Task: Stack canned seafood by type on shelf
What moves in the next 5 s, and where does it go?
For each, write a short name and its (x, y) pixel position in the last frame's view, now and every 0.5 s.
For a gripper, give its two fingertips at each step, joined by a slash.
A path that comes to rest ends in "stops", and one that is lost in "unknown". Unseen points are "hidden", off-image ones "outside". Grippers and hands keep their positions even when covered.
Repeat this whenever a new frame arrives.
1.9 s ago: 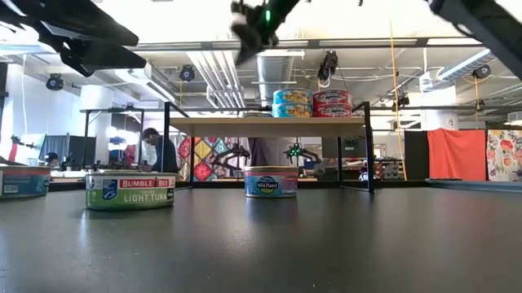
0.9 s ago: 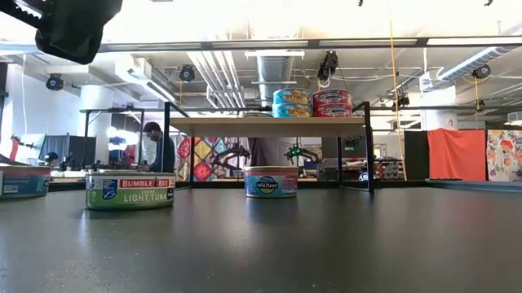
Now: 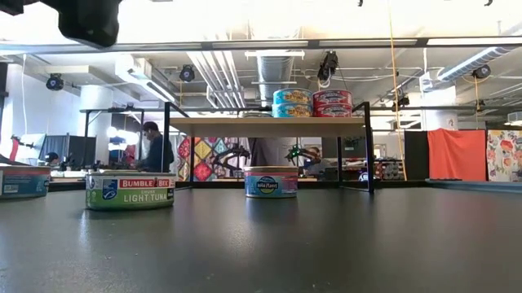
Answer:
green albacore tuna can: hidden (520, 201) (414, 201) (378, 199) (370, 197) (365, 195) (373, 196) (382, 196) (385, 188) (294, 90) (244, 61)
left gripper: (126, 0)/(119, 0) (184, 5)/(175, 10) (240, 82)/(228, 85) (270, 175)/(253, 163) (305, 198)/(285, 177) (338, 216)/(314, 189) (358, 216)/(327, 192) (378, 216)/(340, 195) (390, 207)/(344, 191) (298, 94)/(269, 102) (247, 67)/(230, 74)
right gripper: outside outside (520, 191)/(520, 183) (488, 195)/(481, 187) (456, 195)/(449, 187) (431, 196)/(423, 188) (435, 204)/(426, 195) (440, 212)/(428, 202) (437, 203)/(426, 196) (354, 83)/(350, 82) (291, 68)/(288, 66)

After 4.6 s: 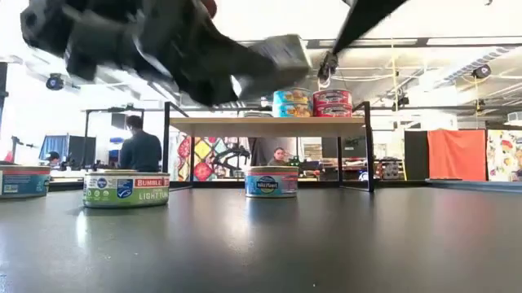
green albacore tuna can: (272, 66) (237, 60) (243, 74) (248, 96) (251, 101) (255, 106) stops
left gripper: (275, 67)/(250, 81) (240, 67)/(224, 72) (244, 76)/(230, 82) (249, 99)/(233, 102) (248, 103)/(233, 107) (252, 109)/(237, 112) (253, 111)/(238, 113) (249, 101)/(241, 106) (243, 78)/(247, 90) (240, 75)/(237, 83) (235, 89)/(220, 90)
right gripper: (334, 53)/(331, 55) (280, 72)/(277, 69) (252, 50)/(250, 47) (259, 73)/(257, 70) (256, 89)/(254, 87) (251, 97)/(250, 95) (253, 100)/(250, 98) (254, 101)/(251, 99) (251, 95)/(249, 93) (252, 80)/(250, 77) (263, 81)/(261, 78)

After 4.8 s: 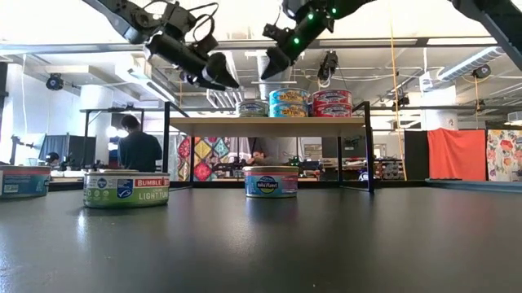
left gripper: (239, 86)/(226, 90) (229, 92)/(211, 90) (231, 99)/(214, 99) (236, 109)/(220, 109) (239, 110)/(223, 110) (240, 107)/(225, 106) (242, 107)/(227, 105) (241, 107)/(226, 105) (236, 107)/(221, 103) (232, 108)/(217, 103) (232, 110)/(217, 104)
right gripper: (263, 80)/(260, 77) (263, 82)/(261, 80) (273, 88)/(271, 85) (281, 98)/(277, 96) (280, 103)/(276, 100) (270, 104)/(267, 101) (265, 104)/(263, 101) (271, 104)/(268, 101) (275, 102)/(272, 99) (268, 101)/(266, 98) (264, 103)/(261, 100)

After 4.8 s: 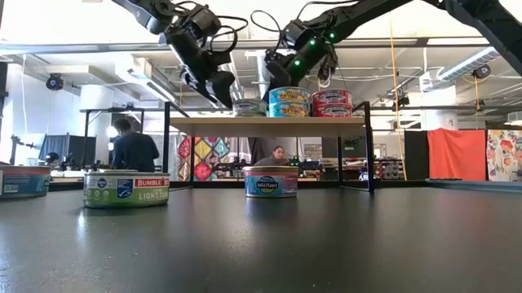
green albacore tuna can: (250, 108) (250, 108) (251, 108) (251, 108) (253, 109) (254, 109) (252, 109) (254, 109) (258, 109) stops
left gripper: (232, 109)/(216, 103) (233, 111)/(218, 106) (234, 113)/(219, 108) (236, 115)/(220, 111) (239, 117)/(222, 115) (240, 118)/(223, 116) (234, 114)/(217, 111) (235, 120)/(220, 118) (237, 119)/(222, 117) (241, 116)/(226, 111) (236, 105)/(220, 103)
right gripper: (263, 103)/(261, 100) (265, 103)/(262, 100) (266, 103)/(263, 101) (267, 103)/(264, 101) (256, 102)/(253, 100) (247, 100)/(245, 98) (247, 93)/(244, 91) (246, 97)/(243, 95) (246, 101)/(243, 98) (244, 96)/(241, 94) (250, 97)/(247, 95)

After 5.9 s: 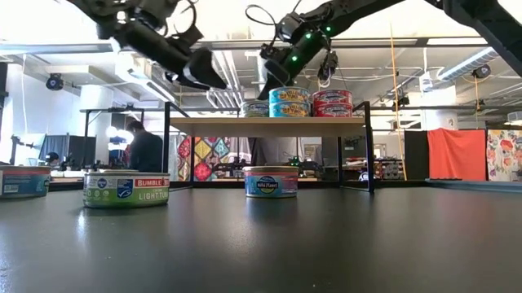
left gripper: (226, 87)/(209, 89) (219, 92)/(203, 94) (230, 104)/(216, 106) (253, 103)/(237, 108) (271, 108)/(254, 111) (283, 110)/(266, 111) (286, 103)/(268, 104) (260, 72)/(244, 75) (173, 56)/(163, 59) (106, 85)/(98, 87) (113, 93)/(106, 98)
right gripper: (260, 100)/(258, 98) (258, 102)/(255, 99) (281, 86)/(278, 84) (305, 101)/(302, 98) (300, 100)/(297, 97) (296, 95)/(293, 92) (293, 81)/(291, 79) (292, 52)/(289, 50) (307, 20)/(304, 17) (328, 42)/(323, 37) (312, 117)/(301, 107)

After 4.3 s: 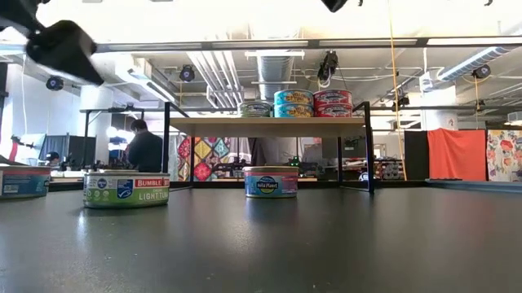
green Bumble Bee tuna can: (126, 190) (126, 190) (126, 190) (127, 190) (133, 195) (135, 196) (135, 196) (135, 196) (115, 197) (99, 195) (101, 196)
left gripper: (103, 82)/(95, 82) (110, 90)/(103, 93) (121, 120)/(115, 123) (132, 168)/(125, 168) (157, 151)/(150, 153) (112, 165)/(109, 165) (49, 191)/(51, 188) (55, 220)/(64, 203) (84, 217)/(71, 200) (97, 216)/(69, 196) (109, 214)/(71, 197)
right gripper: (334, 12)/(331, 10) (319, 87)/(310, 79) (324, 83)/(313, 68) (338, 85)/(322, 71) (326, 100)/(313, 89) (279, 135)/(270, 126) (225, 174)/(219, 167) (207, 179)/(201, 172) (184, 200)/(178, 192) (158, 218)/(152, 210) (154, 220)/(148, 212)

